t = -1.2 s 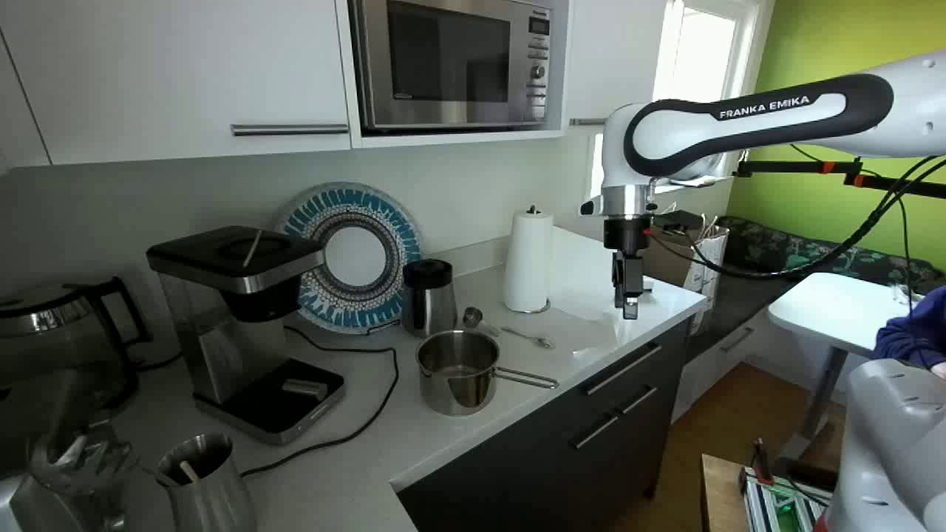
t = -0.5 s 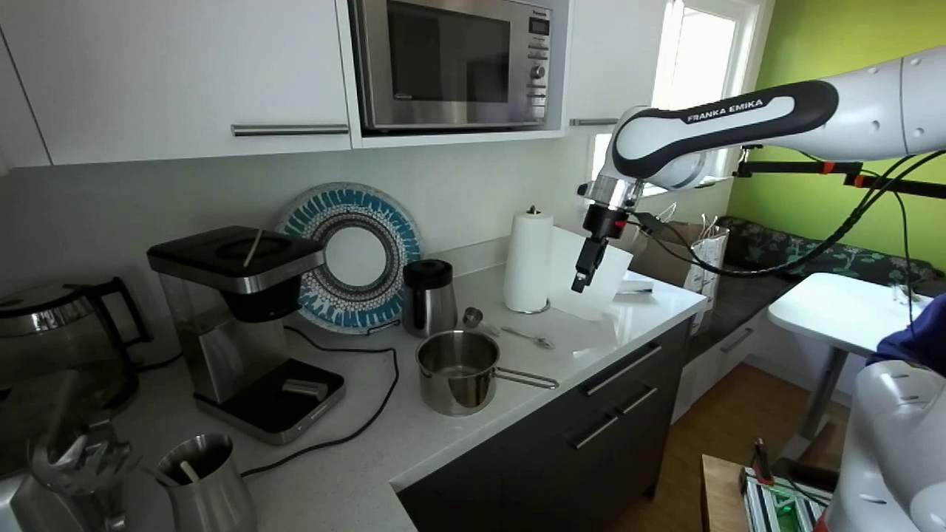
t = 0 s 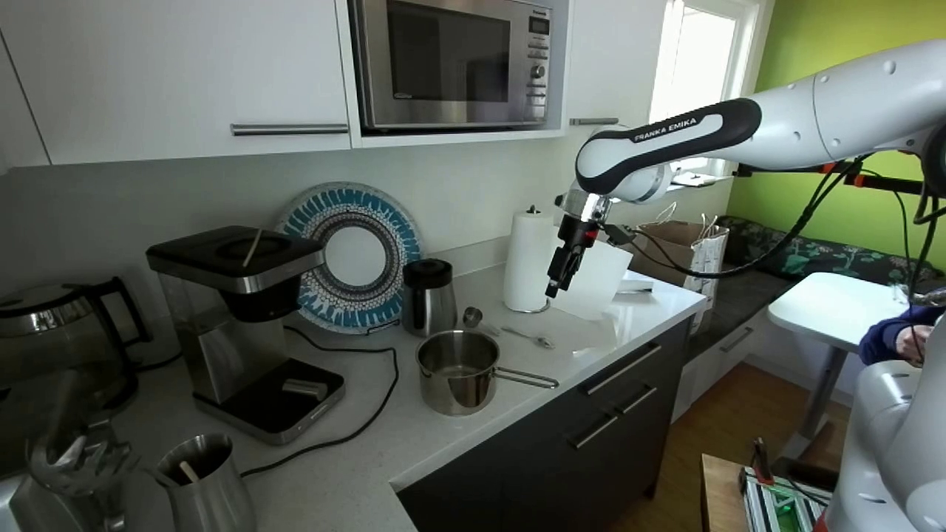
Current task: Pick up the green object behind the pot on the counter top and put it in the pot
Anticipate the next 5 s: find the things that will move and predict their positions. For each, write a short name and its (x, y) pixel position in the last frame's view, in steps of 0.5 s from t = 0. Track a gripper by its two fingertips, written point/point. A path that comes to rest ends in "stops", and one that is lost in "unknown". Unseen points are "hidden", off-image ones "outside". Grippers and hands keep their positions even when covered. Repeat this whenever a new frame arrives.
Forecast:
green spiky toy: hidden hidden hidden hidden hidden hidden hidden (447, 323) (449, 333) (452, 343) (454, 352)
gripper: (562, 290)/(552, 297) (545, 285)/(525, 290) (511, 320)/(484, 318) (503, 323)/(474, 317) (486, 333)/(457, 320) (463, 342)/(452, 336) (455, 342)/(453, 341) (453, 314)/(451, 313) (440, 310)/(438, 309) (435, 319)/(433, 318) (456, 341)/(448, 339)

